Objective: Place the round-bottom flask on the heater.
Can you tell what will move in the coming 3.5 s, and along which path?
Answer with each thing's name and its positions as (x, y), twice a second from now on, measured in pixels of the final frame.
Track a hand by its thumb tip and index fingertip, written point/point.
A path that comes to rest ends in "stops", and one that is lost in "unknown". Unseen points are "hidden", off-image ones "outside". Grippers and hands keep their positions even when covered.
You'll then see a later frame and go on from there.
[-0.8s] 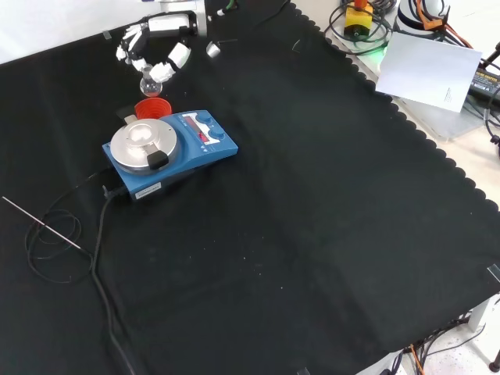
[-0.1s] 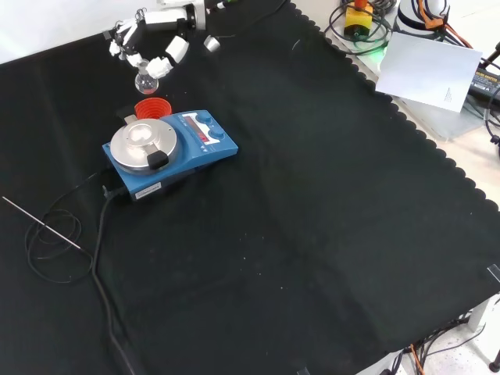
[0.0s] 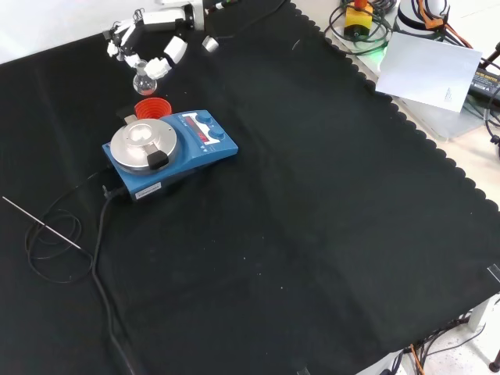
clear round-bottom flask: (145, 80) (137, 96) (131, 111) (135, 122) (136, 126) (137, 128) stops
white robot hand: (148, 73)/(137, 65) (141, 87)/(129, 81) (135, 101)/(123, 96) (138, 111)/(125, 106) (138, 114)/(126, 110) (137, 116)/(127, 112) (135, 114)/(128, 110) (134, 108)/(129, 105)

